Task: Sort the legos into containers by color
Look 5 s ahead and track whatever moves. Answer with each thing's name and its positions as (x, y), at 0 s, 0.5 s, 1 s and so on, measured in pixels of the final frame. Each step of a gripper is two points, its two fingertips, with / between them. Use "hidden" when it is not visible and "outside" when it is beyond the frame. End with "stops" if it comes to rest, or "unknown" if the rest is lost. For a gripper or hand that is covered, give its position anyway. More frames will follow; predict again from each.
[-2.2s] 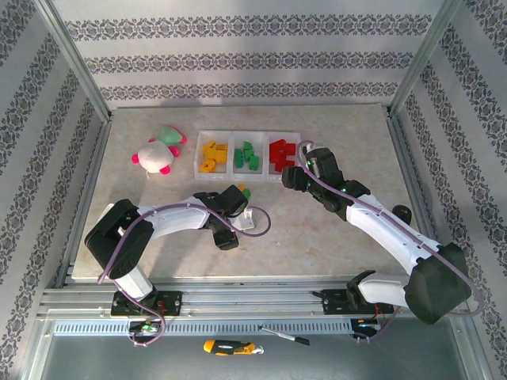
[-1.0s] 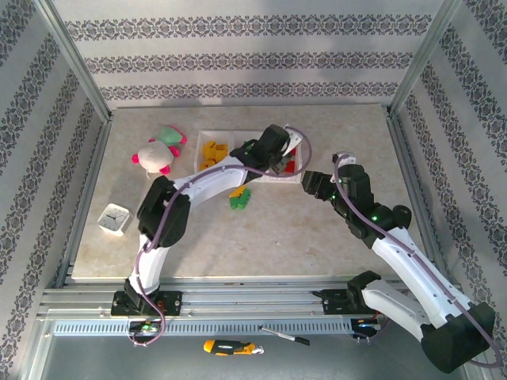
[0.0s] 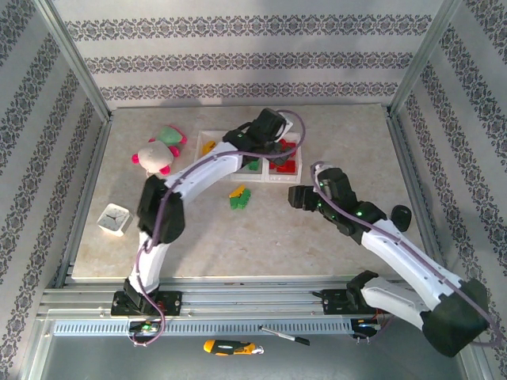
long green lego brick: (244, 199) (244, 199) (244, 199) (243, 199) (248, 199) (253, 200) hidden hidden hidden (252, 163) (253, 162)
robot's left gripper: (261, 132)/(283, 150) (200, 168)/(228, 175) (186, 193)/(214, 198) (187, 192)/(215, 197) (190, 193)/(217, 198) (192, 193)/(219, 198) (195, 193)/(222, 198) (197, 193)/(224, 196) (197, 194)/(224, 195) (203, 195)/(229, 196) (219, 195)/(246, 197)
robot's right gripper: (292, 191)/(313, 190) (261, 190)/(280, 190) (236, 193)/(253, 194) (242, 196)/(255, 198) (247, 195)/(261, 197) (251, 198)/(262, 200) (258, 198)/(263, 198) (258, 174)/(262, 174) (249, 149)/(254, 148) (246, 148)/(262, 147) (274, 179)/(292, 178)

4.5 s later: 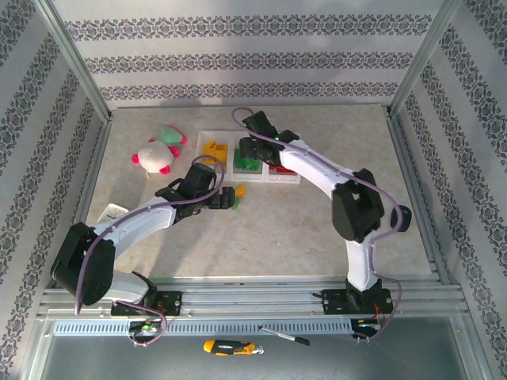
small green lego brick: (235, 203) (234, 203) hidden hidden hidden hidden hidden (255, 160) stops
robot's left gripper: (203, 195)/(230, 196) (220, 195)/(246, 198) (224, 203)/(242, 205) (228, 204)/(238, 205) (228, 204)/(235, 204) (234, 181)/(241, 181) (249, 145)/(255, 146) (246, 139)/(266, 144) (231, 142)/(257, 150) (222, 170)/(245, 184) (233, 181)/(248, 194)
robot's right gripper: (247, 148)/(263, 147) (274, 180)/(292, 179) (278, 185)/(296, 183) (276, 187)/(294, 184) (274, 188)/(292, 184) (268, 185)/(286, 181) (265, 180)/(285, 175) (264, 179)/(287, 173) (261, 180)/(282, 173) (259, 187)/(280, 179) (257, 191)/(278, 183)

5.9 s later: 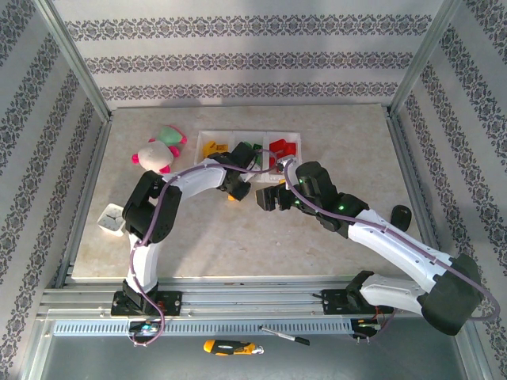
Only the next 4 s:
yellow lego brick: (236, 194) hidden hidden (223, 167) stops
robot's left gripper: (237, 189)/(241, 193) (230, 163)/(235, 166) (220, 150)/(225, 151) (212, 151)/(231, 156) (193, 143)/(221, 150) (165, 168)/(193, 173) (148, 175)/(175, 175) stops
robot's right gripper: (258, 192)/(279, 184) (249, 186)/(269, 177) (241, 185)/(261, 175) (241, 185)/(261, 175) (256, 174)/(280, 166) (324, 173)/(352, 174) (337, 177)/(365, 181) (332, 175)/(360, 178) (332, 175)/(359, 178)

